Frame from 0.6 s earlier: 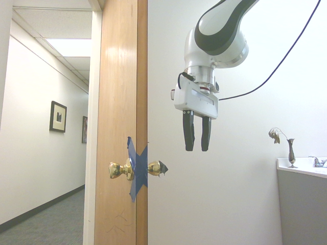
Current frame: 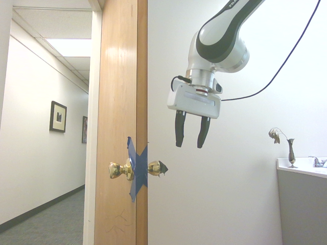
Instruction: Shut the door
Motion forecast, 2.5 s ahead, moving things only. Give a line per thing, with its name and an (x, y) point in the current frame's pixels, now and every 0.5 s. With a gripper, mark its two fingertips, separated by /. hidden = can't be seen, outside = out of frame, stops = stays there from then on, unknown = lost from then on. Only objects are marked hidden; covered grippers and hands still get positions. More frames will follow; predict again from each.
wooden door with brass knobs: (123, 124) (123, 124) (87, 124) (61, 125) (54, 125) (55, 125)
robot gripper: (179, 146)/(199, 148) (151, 156)/(174, 160) (92, 160)/(119, 163) (39, 165)/(74, 166) (42, 145)/(77, 146) (65, 121)/(97, 124)

